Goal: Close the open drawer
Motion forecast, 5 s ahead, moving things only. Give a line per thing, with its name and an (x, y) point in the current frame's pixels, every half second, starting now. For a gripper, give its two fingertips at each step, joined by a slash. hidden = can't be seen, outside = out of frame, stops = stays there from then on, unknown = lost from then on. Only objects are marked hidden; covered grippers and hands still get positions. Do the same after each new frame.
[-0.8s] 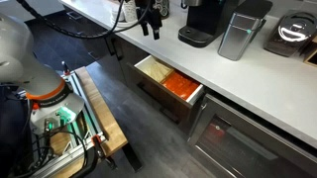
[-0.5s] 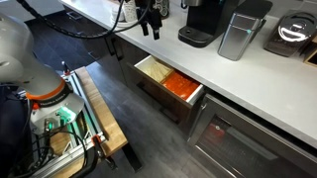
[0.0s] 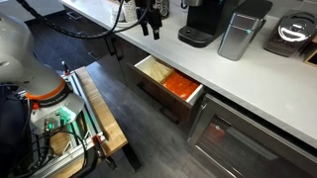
gripper: (157, 39)/(147, 36) (159, 50)/(150, 43) (157, 65)/(151, 49) (159, 74)/(155, 55) (161, 72)/(157, 54) (164, 85)/(163, 64) (164, 92)/(166, 72) (165, 94)/(168, 74) (165, 95)/(168, 76) (167, 100)/(172, 82) (172, 99)/(178, 82)

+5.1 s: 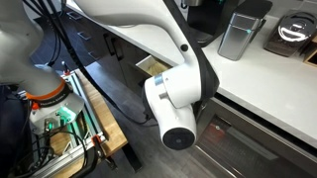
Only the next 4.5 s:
dark wooden drawer with packets: (166, 84) (168, 82) (171, 81) (172, 80) stops
gripper: (173, 98)/(180, 82) (177, 92)/(184, 76) (181, 86)/(189, 72) (183, 84)/(190, 70) (182, 82)/(190, 68) (182, 79)/(190, 66) (183, 77)/(191, 65) (186, 79)/(194, 66) (174, 85)/(181, 68) (168, 86)/(170, 65)

